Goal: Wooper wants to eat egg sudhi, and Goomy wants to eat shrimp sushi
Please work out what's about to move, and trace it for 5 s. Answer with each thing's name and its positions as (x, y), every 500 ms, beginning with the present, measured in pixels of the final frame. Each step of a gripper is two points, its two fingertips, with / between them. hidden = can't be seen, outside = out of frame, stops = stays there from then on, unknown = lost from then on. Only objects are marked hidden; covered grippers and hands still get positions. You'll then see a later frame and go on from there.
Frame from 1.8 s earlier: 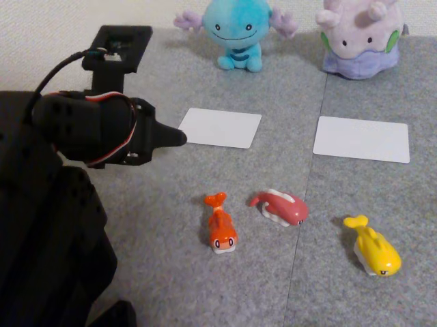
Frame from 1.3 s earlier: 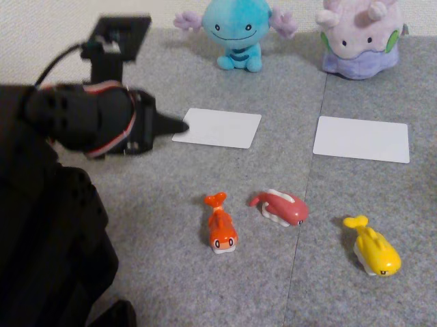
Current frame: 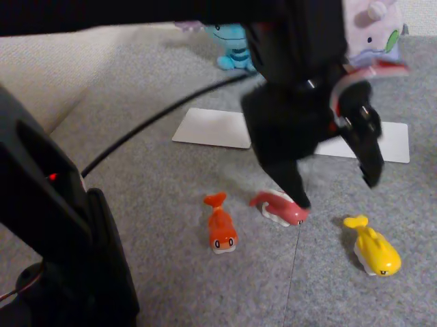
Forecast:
yellow fish-shaped sushi toy: (375, 248) (375, 248) (371, 249) (360, 247) (320, 211) (255, 97) (188, 65) (210, 109) (217, 123) stops
gripper: (306, 204)/(344, 191) (334, 237)/(372, 228) (336, 266)/(372, 264) (352, 271)/(357, 270) (309, 240)/(311, 241) (247, 110)/(250, 109) (180, 69)/(182, 69) (210, 125)/(212, 125) (211, 136)/(222, 137) (203, 116)/(237, 116) (124, 52)/(168, 40)

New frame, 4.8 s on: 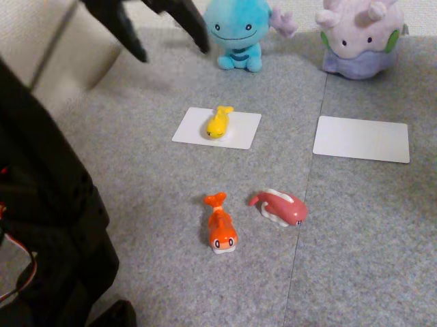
orange fish-shaped sushi toy: (221, 225) (221, 225) (221, 225) (221, 225) (221, 225) (221, 225) (221, 225) (219, 226) (212, 228) (214, 219) (225, 162)
gripper: (155, 67)/(193, 61) (110, 42)/(157, 23) (144, 141)/(194, 125) (169, 202)/(220, 192) (184, 239)/(229, 236) (204, 250)/(248, 245) (191, 255)/(234, 248) (196, 253)/(227, 246) (195, 253)/(200, 251) (194, 251)/(197, 250) (222, 166)/(225, 164)

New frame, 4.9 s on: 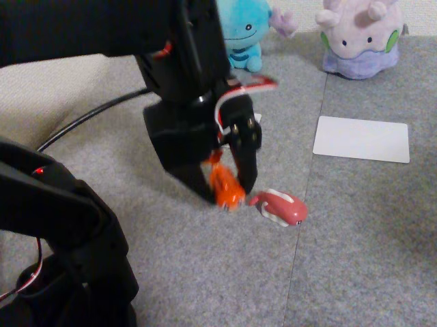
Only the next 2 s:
orange fish-shaped sushi toy: (224, 182) (231, 81) (303, 75) (340, 88) (355, 114)
gripper: (221, 187)/(224, 186) (233, 95)/(236, 94) (310, 83)/(313, 82) (336, 108)/(339, 108) (351, 131)/(354, 131)

